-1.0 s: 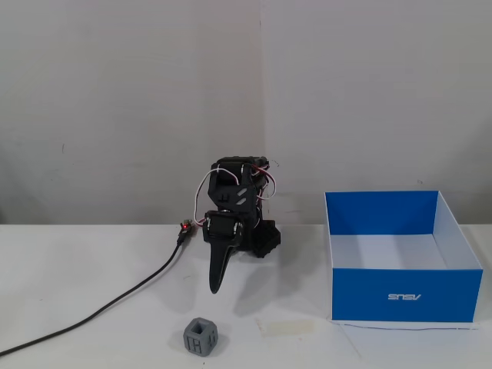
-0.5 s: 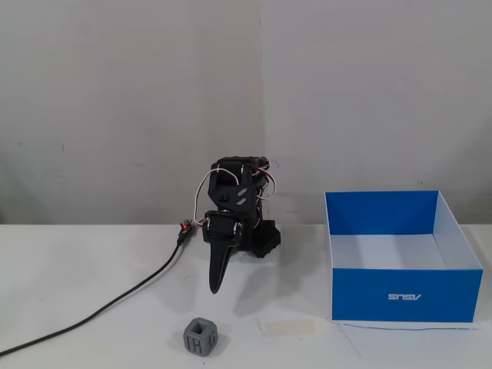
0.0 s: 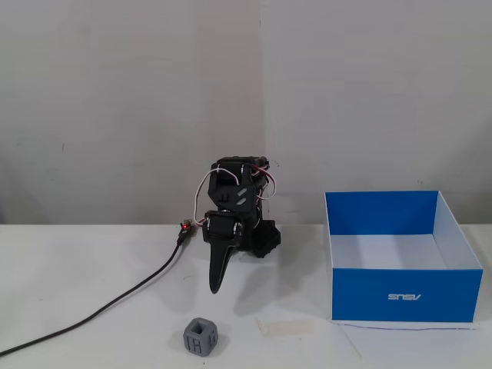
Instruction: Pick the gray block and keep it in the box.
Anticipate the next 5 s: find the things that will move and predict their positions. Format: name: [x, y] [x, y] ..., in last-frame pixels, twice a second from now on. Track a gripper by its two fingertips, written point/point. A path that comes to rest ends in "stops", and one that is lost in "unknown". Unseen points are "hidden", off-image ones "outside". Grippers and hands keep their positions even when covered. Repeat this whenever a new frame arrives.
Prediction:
gray block: [201, 337] [201, 337] [201, 337] [201, 337] [201, 337] [201, 337] [201, 337] [201, 337] [202, 338] [203, 338] [209, 318]
gripper: [218, 296]/[218, 296] [218, 296]/[218, 296] [222, 297]/[222, 297] [221, 293]/[221, 293] [221, 288]/[221, 288] [216, 293]/[212, 295] [213, 306]/[196, 315] [218, 322]/[200, 337] [216, 331]/[199, 346] [214, 332]/[203, 341] [209, 327]/[199, 334]

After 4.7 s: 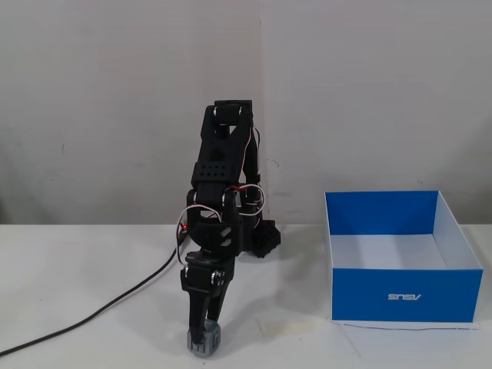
gray block: [204, 338] [213, 305] [285, 246] [353, 204] [390, 228] [419, 267] hidden hidden hidden hidden hidden
gripper: [214, 332]/[204, 340] [216, 310]/[206, 316] [285, 247]/[286, 247] [354, 207]/[364, 202] [375, 190]/[389, 183] [376, 194]/[396, 183] [341, 223]/[341, 223] [244, 252]/[244, 252] [205, 271]/[205, 271] [213, 278]/[213, 278] [214, 286]/[214, 286]

